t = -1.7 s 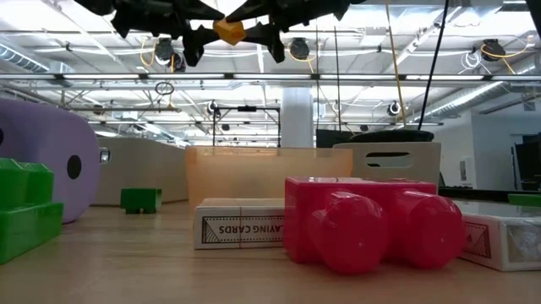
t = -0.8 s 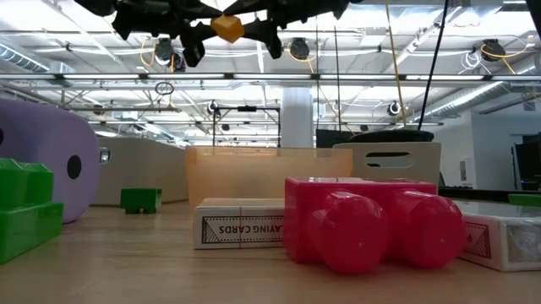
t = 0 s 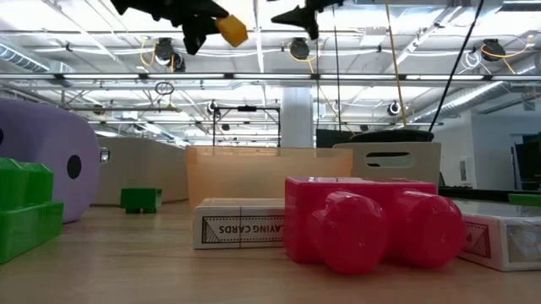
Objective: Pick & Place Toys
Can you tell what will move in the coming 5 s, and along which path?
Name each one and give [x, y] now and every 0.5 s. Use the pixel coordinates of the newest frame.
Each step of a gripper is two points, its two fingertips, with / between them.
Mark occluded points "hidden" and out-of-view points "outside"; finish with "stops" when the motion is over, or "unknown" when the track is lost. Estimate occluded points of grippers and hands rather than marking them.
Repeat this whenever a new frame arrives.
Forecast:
yellow toy block: [231, 30] [250, 88] [234, 133] hidden hidden hidden hidden hidden hidden hidden hidden
robot's left gripper: [231, 29]/[230, 18] [251, 85]/[253, 76] [235, 129]/[238, 124] [230, 153]/[230, 151] [223, 158]/[224, 156] [222, 176]/[223, 175] [224, 175]/[225, 174] [223, 173]/[229, 169] [257, 103]/[266, 85] outside [272, 10]/outside
robot's right gripper: outside/[274, 11] outside/[306, 21] outside/[327, 15] [327, 13]/[325, 39] [327, 19]/[326, 43] stops

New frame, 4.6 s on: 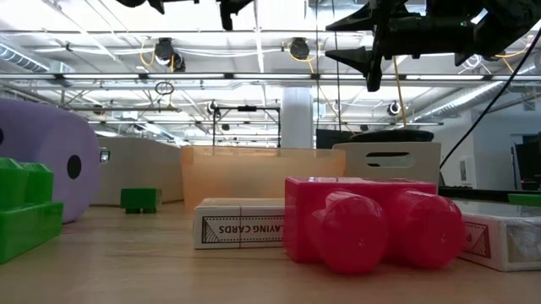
robot's left gripper: outside [273, 10]/outside [275, 8]/outside [266, 32]/[270, 15] [257, 51]/[263, 36] [246, 71]/[252, 61] [256, 96]/[261, 87] [255, 86]/[263, 77] [259, 116]/[266, 111] [260, 146]/[266, 145] [262, 163]/[267, 164]
robot's right gripper: [326, 23]/[326, 47] [326, 23]/[326, 47] [326, 23]/[326, 47] [326, 23]/[326, 47] [326, 23]/[326, 47] [326, 23]/[326, 47] [327, 22]/[326, 46] [326, 22]/[326, 46] outside/[327, 15] [316, 7]/[317, 28] [317, 21]/[319, 41]

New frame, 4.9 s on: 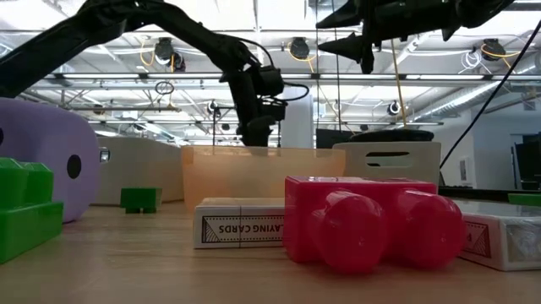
robot's left gripper: [262, 161]/[268, 162] [262, 172]/[269, 172] [260, 180]/[266, 181] [259, 182]/[264, 183] [263, 181]/[264, 181] [265, 175]/[271, 175] [264, 174]/[274, 175] [259, 180]/[270, 181] [257, 185]/[267, 185] stops
robot's right gripper: [317, 21]/[319, 41] [317, 22]/[319, 43] [317, 26]/[320, 47] [318, 28]/[320, 48] stops

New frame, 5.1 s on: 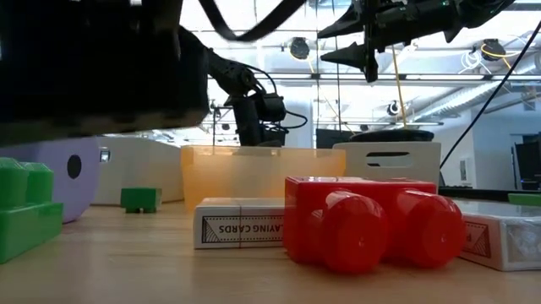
blue toy block: hidden hidden [276, 86] [273, 38] [281, 38] [291, 37] [300, 35] [300, 31] [295, 33] [275, 60] [254, 88]
robot's left gripper: [259, 186]/[264, 186] [269, 150]/[273, 147] [272, 82]/[276, 75] [264, 32]/[266, 21] [274, 44]/[277, 31] [290, 44]/[292, 29] [292, 39]/[294, 24] [292, 37]/[293, 20] [285, 44]/[288, 14] outside outside
robot's right gripper: [318, 31]/[321, 52] [318, 30]/[321, 51] [317, 8]/[318, 29] [317, 3]/[318, 25] [326, 17]/[325, 41] [312, 20]/[310, 45] [304, 10]/[300, 36] [304, 11]/[301, 27] [304, 6]/[301, 22] [299, 22]/[298, 38] [255, 61]/[257, 73]

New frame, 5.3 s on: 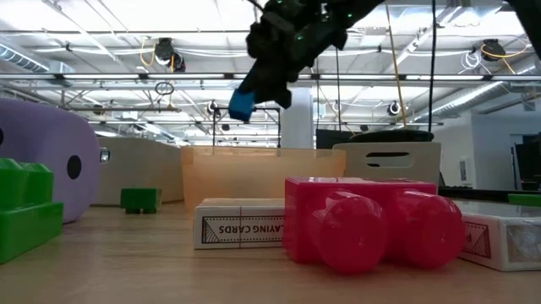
robot's right gripper: [239, 84]/[241, 94] [222, 117]/[225, 124] [229, 145]/[233, 150] [271, 164]/[271, 167] [279, 156]/[279, 159] [290, 159]/[290, 160] [287, 158]/[287, 159] [292, 167]/[293, 167] [295, 156]/[295, 156] [296, 156]/[296, 157] [304, 168]/[303, 168]

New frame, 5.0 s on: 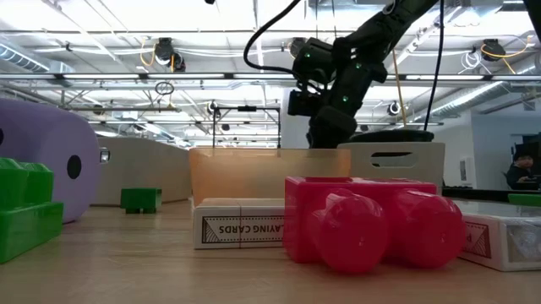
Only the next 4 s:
robot's left gripper: outside outside outside outside outside outside [204, 1]/outside [109, 24]/outside [9, 61]/[40, 23]
robot's right gripper: [304, 168]/[303, 168] [303, 168]/[303, 168] [304, 168]/[303, 168] [297, 136]/[298, 138] [291, 62]/[295, 70] [311, 33]/[313, 49] [349, 27]/[343, 49] outside/[361, 26] outside

